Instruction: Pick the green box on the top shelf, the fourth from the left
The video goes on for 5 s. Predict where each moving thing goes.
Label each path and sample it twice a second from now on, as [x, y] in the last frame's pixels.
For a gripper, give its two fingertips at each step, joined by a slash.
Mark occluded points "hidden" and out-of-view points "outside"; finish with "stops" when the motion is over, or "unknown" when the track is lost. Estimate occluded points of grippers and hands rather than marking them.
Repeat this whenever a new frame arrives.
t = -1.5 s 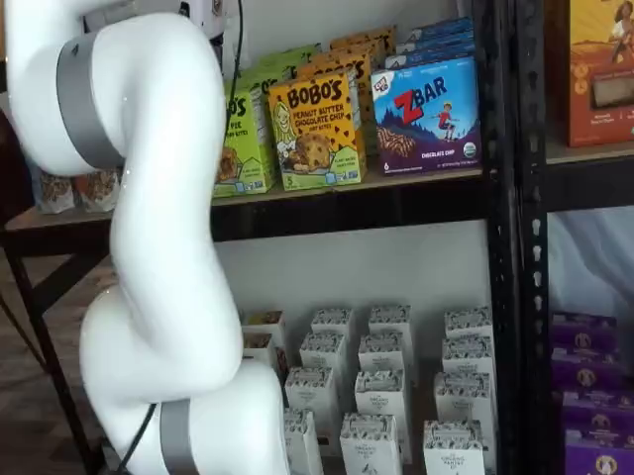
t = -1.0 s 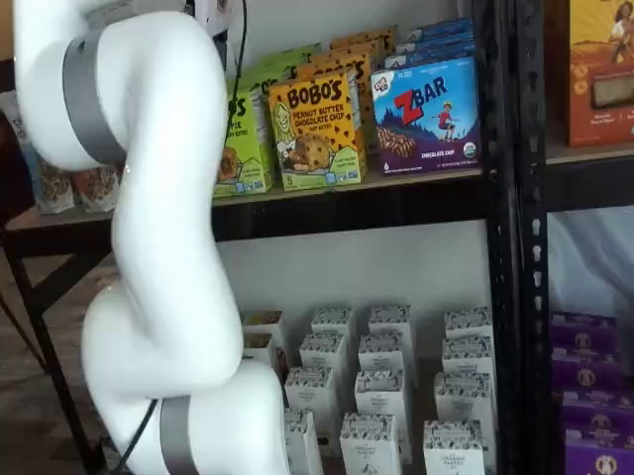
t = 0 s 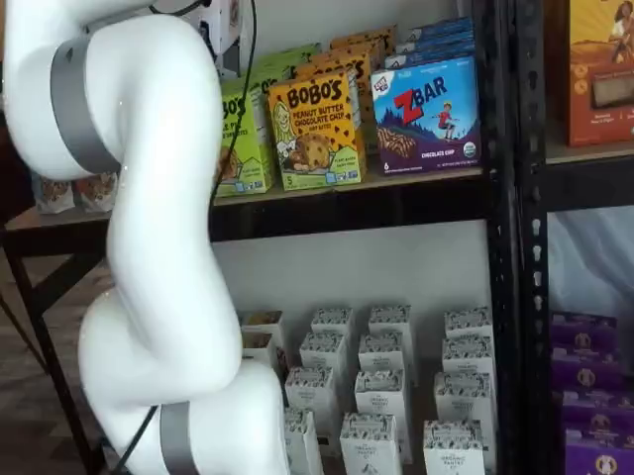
white gripper with black fingers: [219, 105]/[222, 99] [222, 108]/[225, 102] [226, 111]/[229, 105] [230, 114]/[233, 108] [232, 120]/[235, 113] [234, 125]/[237, 118] stops

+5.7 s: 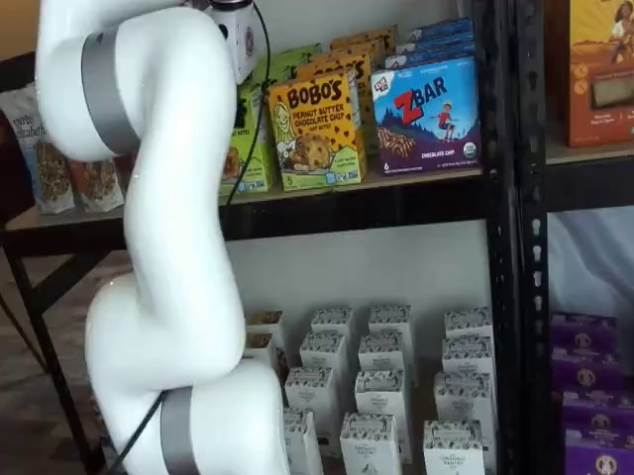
green Bobo's apple pie box: [236, 141] [236, 139] [236, 139] [234, 137] [233, 136] [230, 134] [228, 132] [225, 130] [221, 127] stops
white gripper with black fingers: [236, 128]/[239, 122] [235, 127]/[238, 121] [235, 127]/[238, 121] [232, 120]/[235, 115] [229, 114]/[232, 109] [226, 108]/[229, 103] [222, 102]/[226, 98] [218, 96]/[222, 92] [213, 92]/[217, 88] stops

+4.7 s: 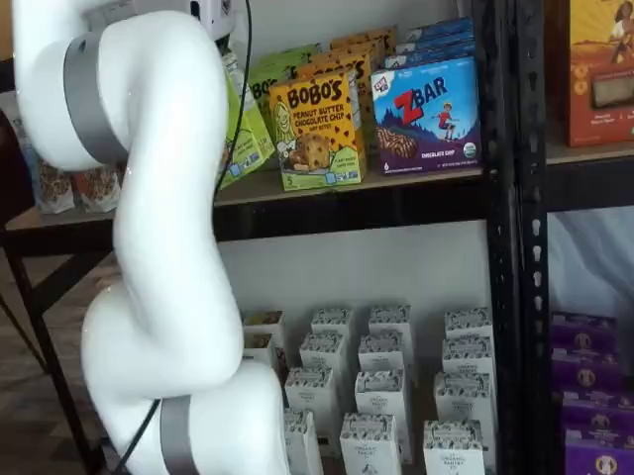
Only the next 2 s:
green Bobo's apple pie box: [217, 126] [219, 128] [219, 131] [224, 136] [226, 142]
white gripper with black fingers: [209, 90]/[213, 86] [211, 93]/[215, 89] [211, 96]/[215, 91] [215, 104]/[219, 98] [217, 111]/[221, 105]

